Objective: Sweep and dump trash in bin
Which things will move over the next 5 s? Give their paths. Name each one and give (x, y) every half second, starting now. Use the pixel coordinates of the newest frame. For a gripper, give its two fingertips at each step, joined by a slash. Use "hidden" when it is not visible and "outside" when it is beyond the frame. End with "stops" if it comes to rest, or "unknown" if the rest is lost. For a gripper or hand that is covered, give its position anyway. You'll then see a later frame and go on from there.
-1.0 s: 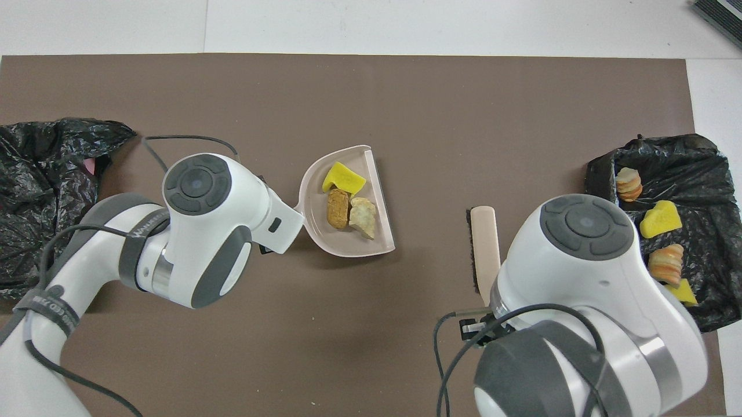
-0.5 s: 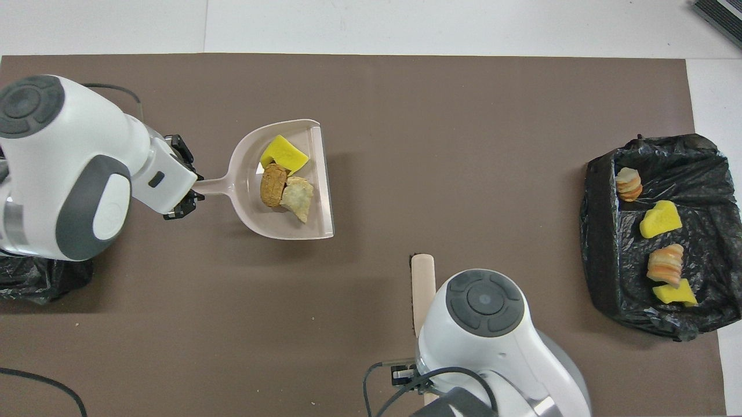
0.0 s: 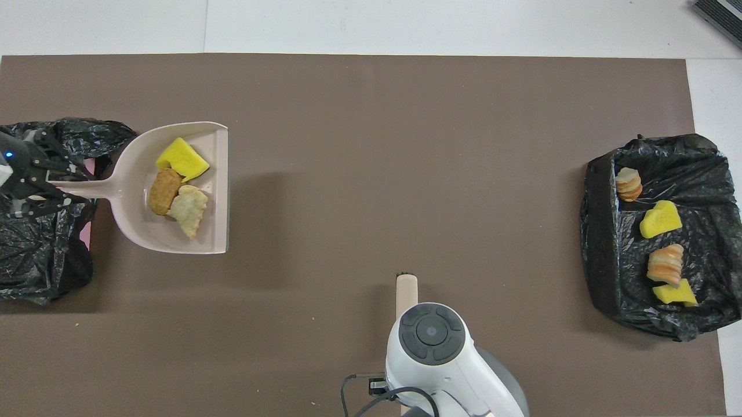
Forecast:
beige dustpan: (159, 188) (41, 215) (0, 217) (0, 214) hidden hidden (7, 184) (51, 184) (147, 191) (253, 205) (319, 199)
beige hand brush: (410, 344) (396, 352) (388, 352) stops
yellow sponge piece: (182, 159) (64, 182) (4, 190) (0, 185) hidden (11, 182) hidden hidden (10, 180) stops
brown bread piece: (165, 191) (44, 216) (0, 226) hidden hidden (13, 224) hidden hidden (13, 224) hidden hidden
croissant piece: (189, 210) (71, 236) (9, 238) (0, 234) hidden (38, 236) (38, 236) (38, 236) (38, 236) hidden hidden
robot's left gripper: (77, 197)/(79, 180) outside outside outside outside outside outside outside (71, 222)/(66, 204) (205, 254)/(193, 240) (308, 264)/(291, 256)
robot's right gripper: (416, 397)/(402, 396) (409, 402)/(396, 403) (400, 399)/(387, 400) (409, 385)/(370, 387) (435, 308)/(388, 307) (497, 245)/(446, 240) (639, 196)/(581, 188) (739, 197)/(672, 195) (739, 198)/(671, 197) (733, 198)/(666, 197) (732, 198)/(665, 197)

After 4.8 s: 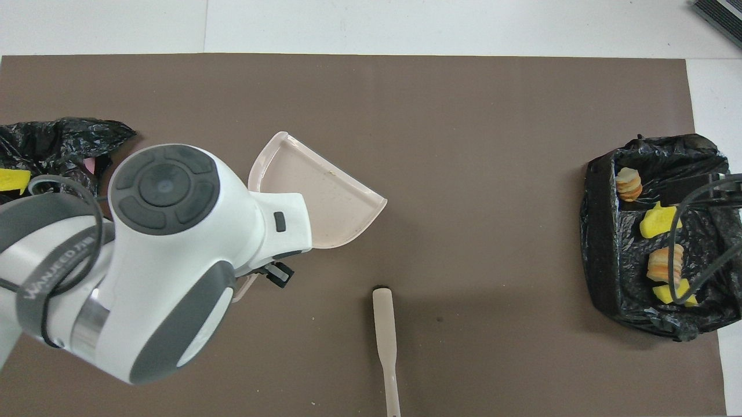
beige dustpan: (304, 204) (339, 193) (366, 184) (370, 181) stops
robot's left gripper: (267, 264)/(251, 254) (347, 255)/(332, 250) (364, 238)/(349, 236) (370, 232)/(356, 231) (389, 231)/(355, 228) (380, 215)/(333, 214) (338, 213)/(284, 207) (246, 197)/(191, 185) (155, 175)/(98, 171) (82, 174)/(20, 172) (65, 189)/(1, 187)

